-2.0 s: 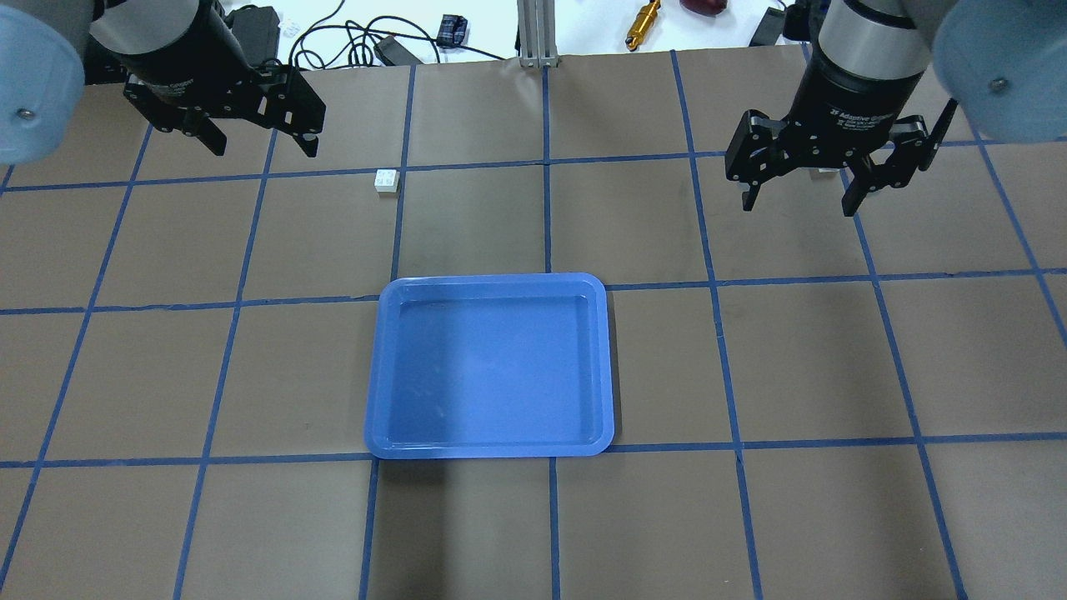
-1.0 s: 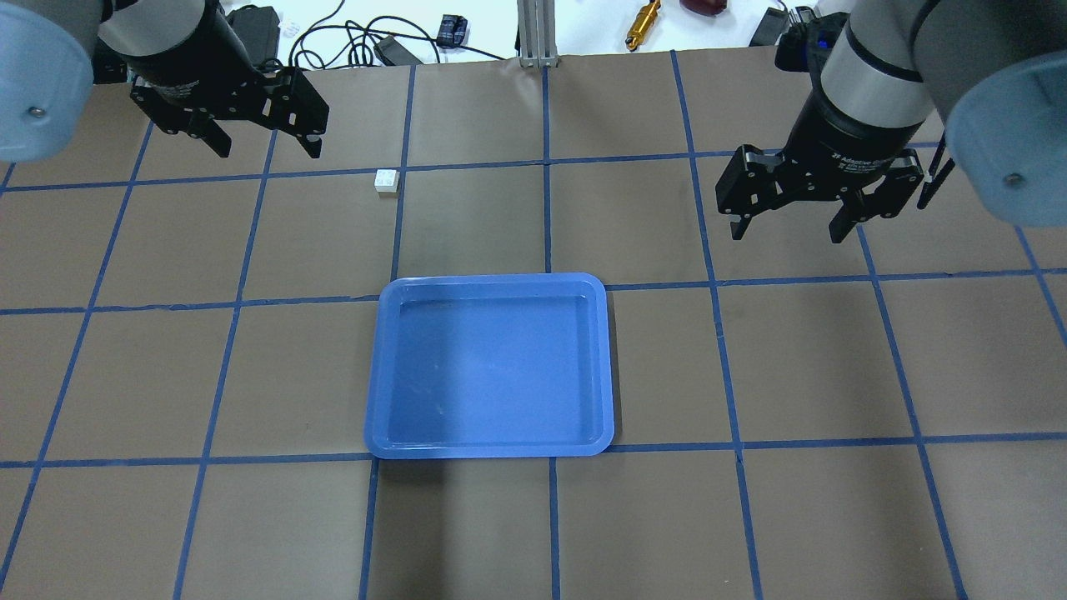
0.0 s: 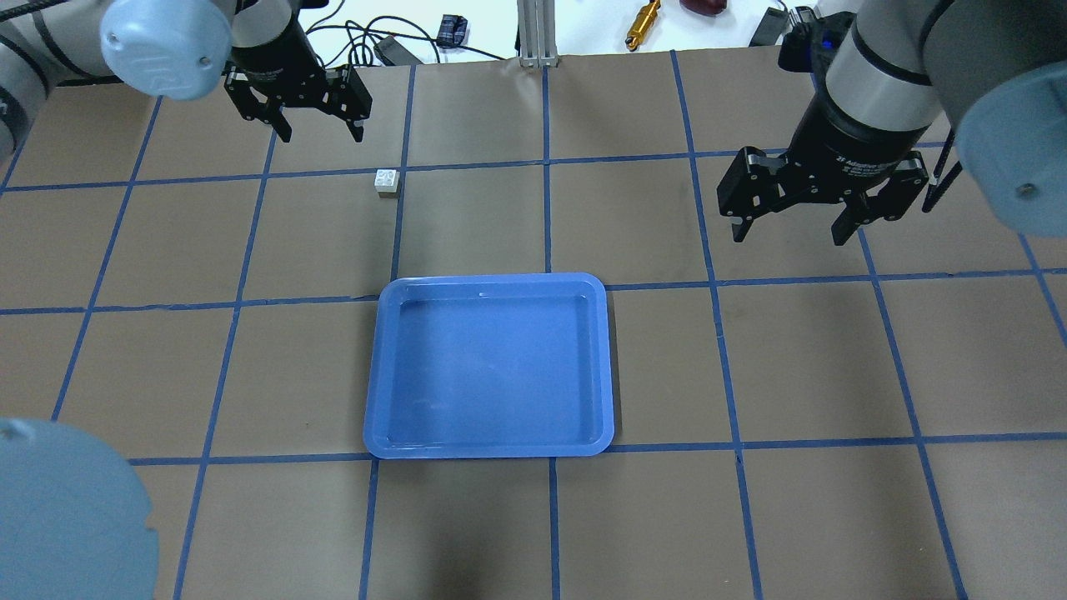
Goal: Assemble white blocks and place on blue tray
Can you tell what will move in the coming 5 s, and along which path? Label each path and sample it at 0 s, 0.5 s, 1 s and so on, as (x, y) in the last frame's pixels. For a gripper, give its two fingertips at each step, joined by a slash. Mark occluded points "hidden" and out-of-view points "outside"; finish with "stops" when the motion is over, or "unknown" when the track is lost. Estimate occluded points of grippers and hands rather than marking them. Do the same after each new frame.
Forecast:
white block: (385, 182) (385, 182) (385, 182) (385, 182) (385, 182) (382, 181) (381, 179) (420, 236) (450, 292) (478, 329) (482, 340)
robot's left gripper: (291, 137)/(357, 137) (326, 162)/(384, 160) (351, 188)/(402, 186) (355, 179)/(406, 176) (360, 178)/(405, 175) (374, 180)/(394, 179) (380, 179)/(399, 178) (413, 230)/(436, 230) (437, 293)/(460, 292) (470, 328)/(493, 326) (477, 349)/(500, 347)
robot's right gripper: (739, 234)/(831, 238) (746, 228)/(838, 230) (812, 204)/(892, 189) (850, 177)/(901, 146) (859, 176)/(887, 134) (881, 164)/(891, 117) (878, 158)/(880, 110) (873, 157)/(873, 111) (862, 161)/(858, 115) (866, 177)/(857, 133) (861, 181)/(852, 139)

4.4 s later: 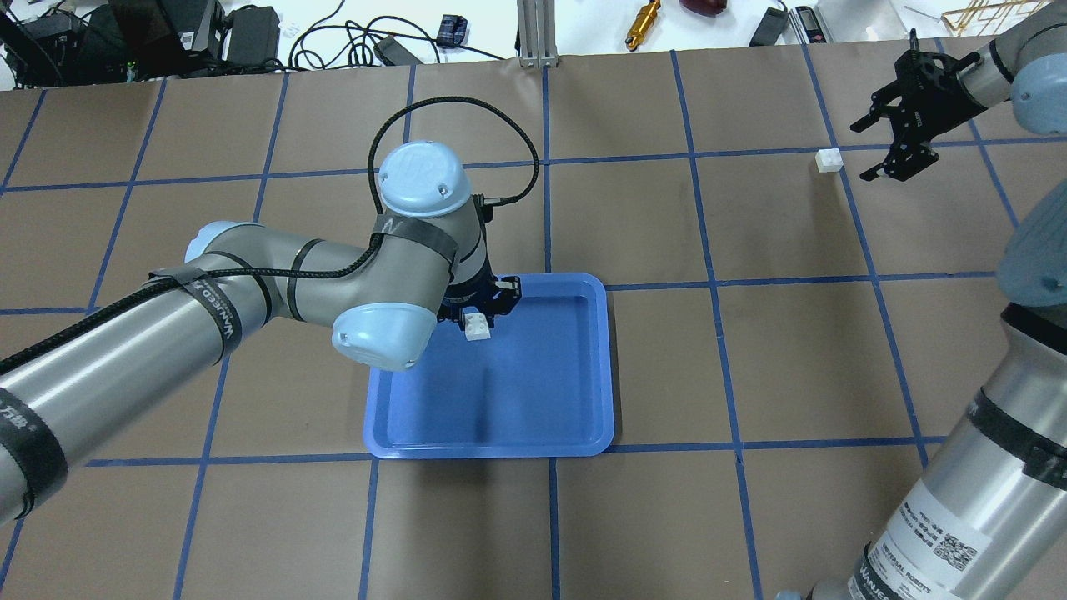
white block: (477, 327) (481, 338) (485, 349) (489, 358) stops
white block: (829, 162) (829, 162) (829, 162) (829, 162) (829, 165) (829, 168) (809, 151) (765, 143) (703, 163) (657, 207) (611, 252)
robot's left gripper: (464, 324)/(487, 322) (477, 346)/(500, 344) (477, 355)/(500, 353) (478, 358)/(501, 356) (465, 356)/(514, 352) (452, 330)/(509, 324) (441, 342)/(497, 337) (443, 351)/(483, 348) (462, 352)/(465, 351) (469, 368)/(469, 368) (472, 366)/(472, 366)
robot's right gripper: (865, 174)/(857, 129) (863, 181)/(853, 138) (856, 183)/(846, 141) (850, 185)/(840, 144) (844, 186)/(835, 149) (836, 178)/(832, 159) (826, 159)/(821, 142) (780, 148)/(774, 132) (706, 161)/(701, 144) (647, 198)/(645, 180) (613, 265)/(614, 244)

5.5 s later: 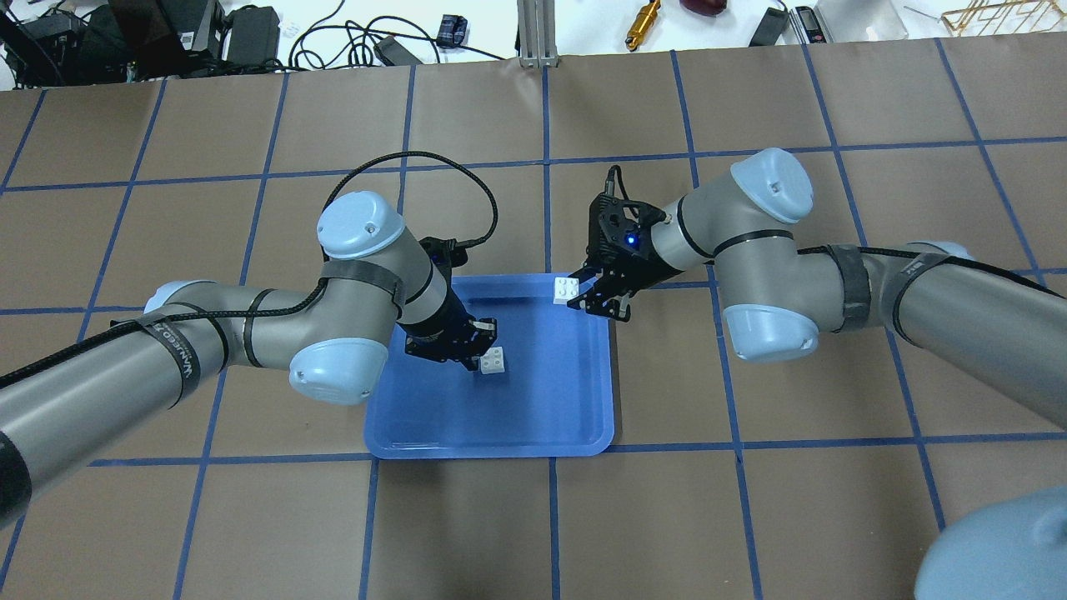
white block: (567, 292) (542, 315) (533, 335) (530, 348) stops
robot's right gripper: (567, 308)/(567, 286) (546, 331)/(547, 309) (539, 350)/(541, 328) (538, 365)/(540, 343) (537, 364)/(539, 343) (530, 367)/(532, 346) (529, 368)/(530, 347) (529, 372)/(531, 345) (528, 378)/(532, 336) (526, 377)/(532, 330) (526, 365)/(536, 310)

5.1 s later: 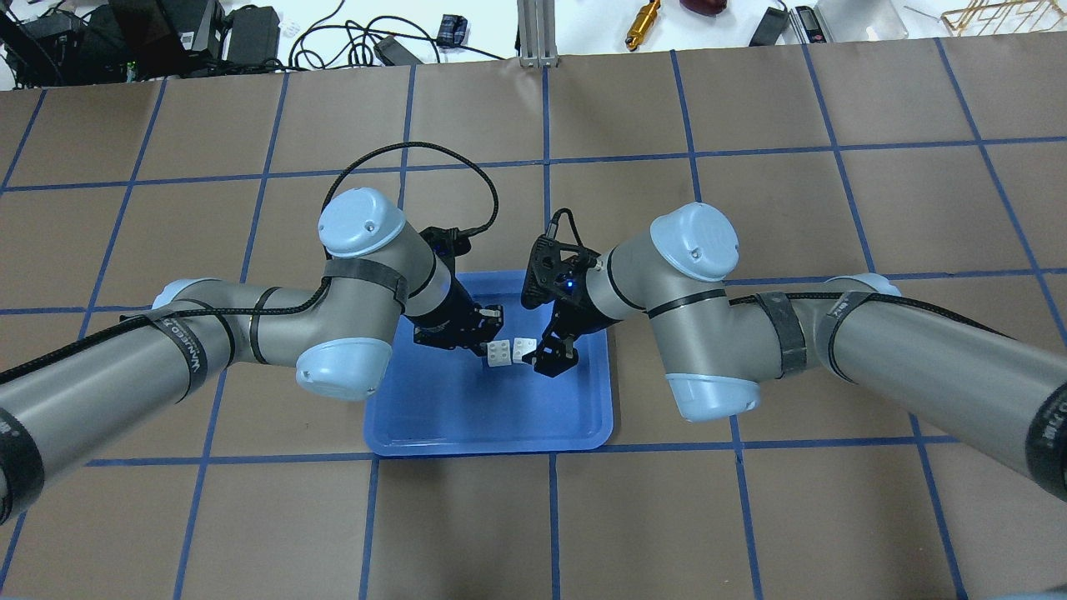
robot's right gripper: (528, 358)/(540, 302) (543, 321)/(572, 273) (573, 275)/(617, 242) (609, 234)/(663, 212) (639, 208)/(706, 197) (706, 206)/(785, 209) (736, 210)/(819, 215) (760, 208)/(851, 214) (760, 214)/(852, 222) (750, 217)/(842, 224) (751, 223)/(843, 229)

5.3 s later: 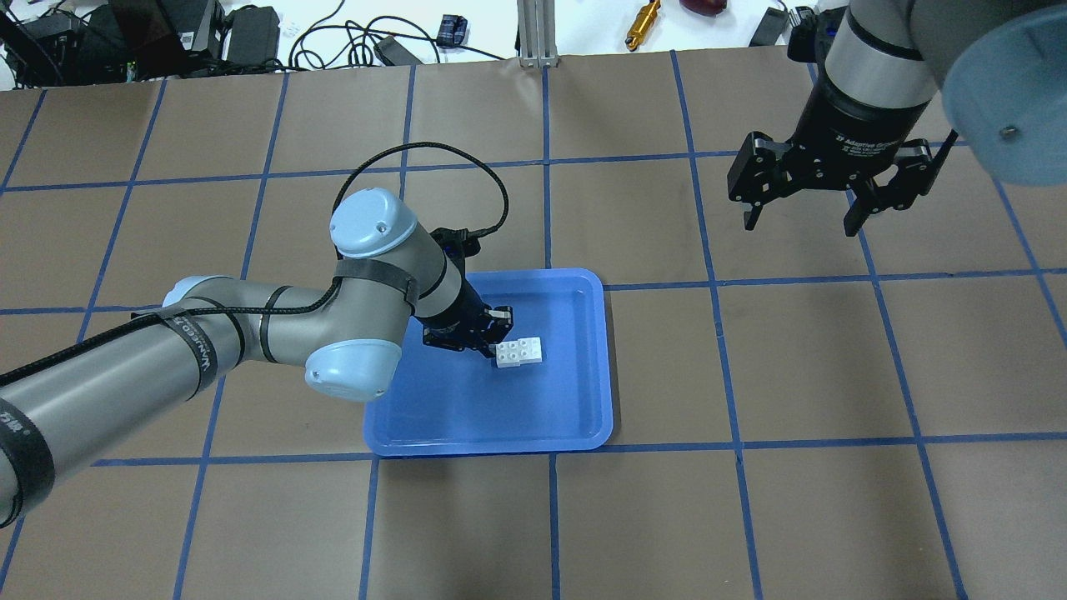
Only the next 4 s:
robot's left gripper: (491, 352)/(491, 352) (493, 353)/(494, 353) (490, 349)/(490, 349) (469, 337)/(469, 337) (410, 285)/(410, 285) (326, 229)/(326, 229) (275, 217)/(286, 217) (229, 209)/(306, 209) (226, 206)/(313, 203)

